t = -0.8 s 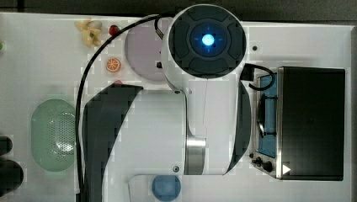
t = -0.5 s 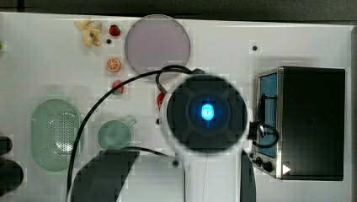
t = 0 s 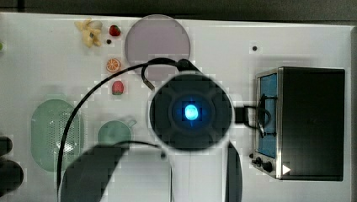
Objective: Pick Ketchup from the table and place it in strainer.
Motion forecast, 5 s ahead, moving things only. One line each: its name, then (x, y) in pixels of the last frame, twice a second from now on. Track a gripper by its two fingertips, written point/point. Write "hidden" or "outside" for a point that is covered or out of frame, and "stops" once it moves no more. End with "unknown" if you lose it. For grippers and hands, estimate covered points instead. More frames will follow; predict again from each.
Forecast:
red ketchup bottle: hidden hidden hidden hidden hidden hidden hidden (99, 119) (70, 128) (62, 134) hidden
gripper: (196, 130)/(167, 103) (188, 117)/(161, 107) (185, 107)/(159, 109) (181, 108)/(157, 112) (178, 120)/(161, 122) (179, 113)/(163, 115) (168, 103)/(148, 107) (125, 112)/(103, 114) (76, 136)/(54, 135) (60, 142)/(35, 139) (71, 143)/(43, 137)

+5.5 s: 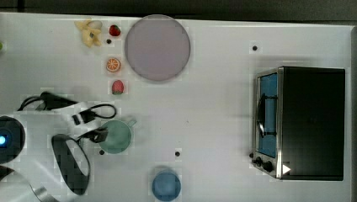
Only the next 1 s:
gripper: (101, 130)/(73, 119) (177, 122)/(152, 96) (217, 144)/(196, 110)

